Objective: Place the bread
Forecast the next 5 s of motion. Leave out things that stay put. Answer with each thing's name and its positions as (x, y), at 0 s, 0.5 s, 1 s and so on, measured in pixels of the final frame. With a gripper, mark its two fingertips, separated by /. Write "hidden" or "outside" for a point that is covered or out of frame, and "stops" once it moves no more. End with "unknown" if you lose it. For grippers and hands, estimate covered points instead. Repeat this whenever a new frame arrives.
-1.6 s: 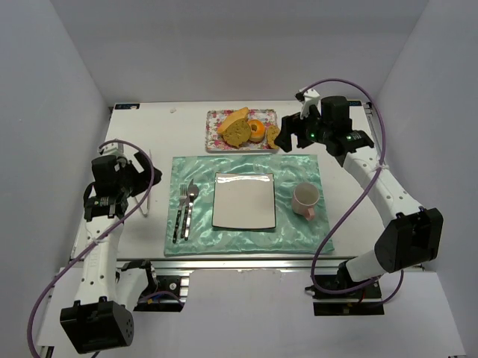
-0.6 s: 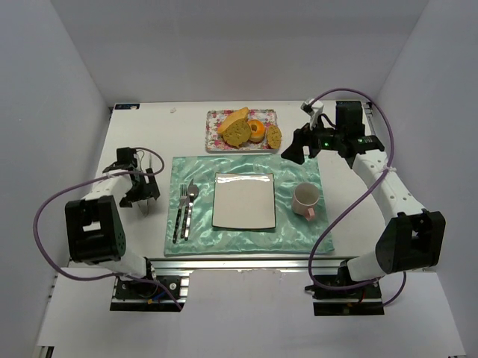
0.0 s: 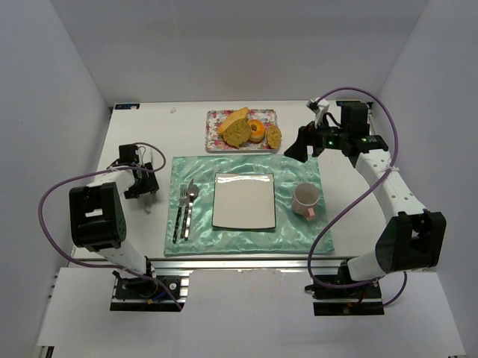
metal tongs: (147, 181) (163, 167) (179, 154) (196, 141) (215, 126) (225, 116) (239, 124) (245, 145) (250, 142) stops
robot's left gripper: (137, 196)/(153, 191) (145, 190)/(149, 188) (160, 161)/(170, 159) (193, 149)/(200, 148) (207, 135)/(214, 134) (216, 122)/(223, 121) (231, 130)/(239, 131) (236, 153)/(243, 152) (241, 151)/(249, 149) (241, 154)/(248, 152) (244, 156)/(250, 155)

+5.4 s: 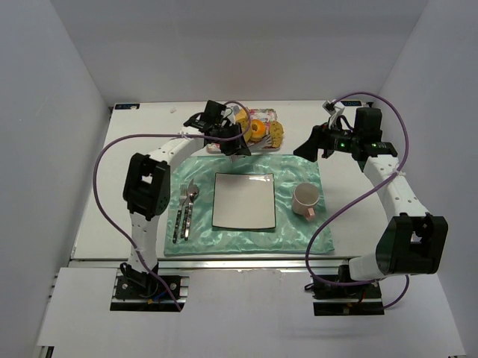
small oval bread slice: (276, 134) (280, 127) (264, 181) (261, 197) stops
metal tongs: (252, 147) (248, 146) (229, 191) (224, 199) (209, 177) (180, 157) (154, 154) (135, 168) (136, 170) (138, 175) (140, 180)
robot's left gripper: (247, 155)/(250, 154) (241, 155)/(245, 154) (220, 200)/(224, 199) (212, 209)/(222, 209) (202, 184)/(209, 184) (175, 165)/(182, 163) (151, 161)/(157, 159) (133, 177)/(141, 173) (132, 184)/(145, 178) (135, 195)/(151, 187) (127, 176)/(147, 165)

